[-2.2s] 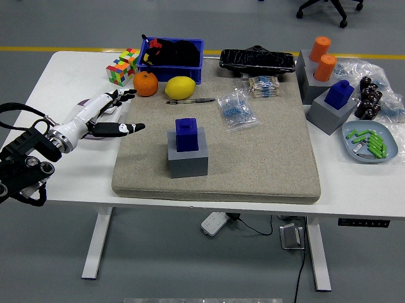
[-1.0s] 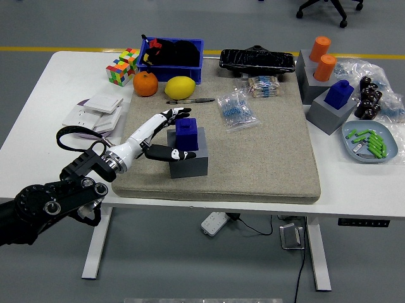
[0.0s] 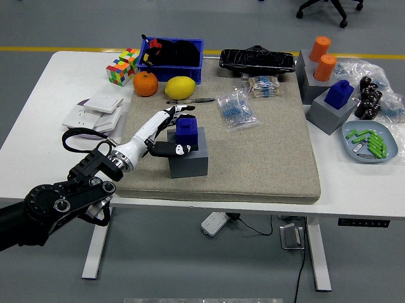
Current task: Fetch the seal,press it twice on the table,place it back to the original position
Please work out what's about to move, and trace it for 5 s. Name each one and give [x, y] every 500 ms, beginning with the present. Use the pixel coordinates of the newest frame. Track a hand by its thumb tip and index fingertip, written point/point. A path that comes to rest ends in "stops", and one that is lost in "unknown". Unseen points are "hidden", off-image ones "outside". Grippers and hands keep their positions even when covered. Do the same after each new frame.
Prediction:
dark blue block seal: [187, 134] [187, 135] [186, 132] [175, 121] [146, 121] [143, 142] [143, 150] [141, 141] [139, 126] [178, 119] [190, 130]
black and white robot hand: [194, 148]/[195, 108] [193, 146]/[196, 112] [194, 141]/[195, 113] [185, 128]/[183, 100] [154, 128]/[151, 101] [152, 146]/[148, 122] [152, 155]/[145, 132] [149, 148]/[142, 125] [147, 134]/[139, 109] [187, 129]/[180, 98] [198, 140]/[194, 112]

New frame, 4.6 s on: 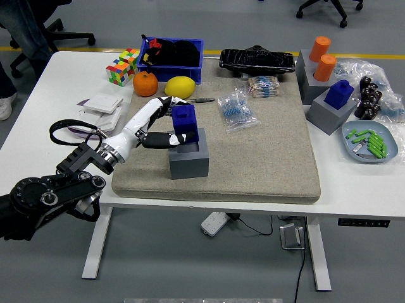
dark blue block seal: [185, 124] [191, 132] [186, 133] stops
black and white robot hand: [194, 134]/[189, 104] [199, 141]/[195, 114] [194, 143]/[190, 115] [194, 140]/[190, 113] [195, 144]/[192, 116] [192, 142]/[190, 114] [193, 145]/[191, 116] [192, 145]/[191, 117] [190, 152]/[189, 118] [191, 150]/[191, 117] [192, 141]/[189, 106]

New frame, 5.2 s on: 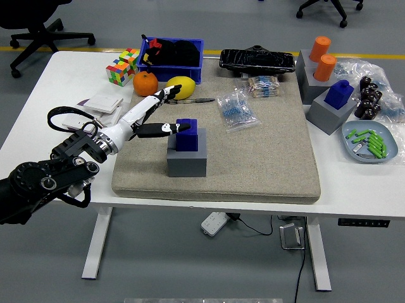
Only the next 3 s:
black and white robot hand: [190, 126]/[181, 86] [135, 86]/[115, 54] [63, 83]/[42, 60] [61, 89]/[39, 67] stops

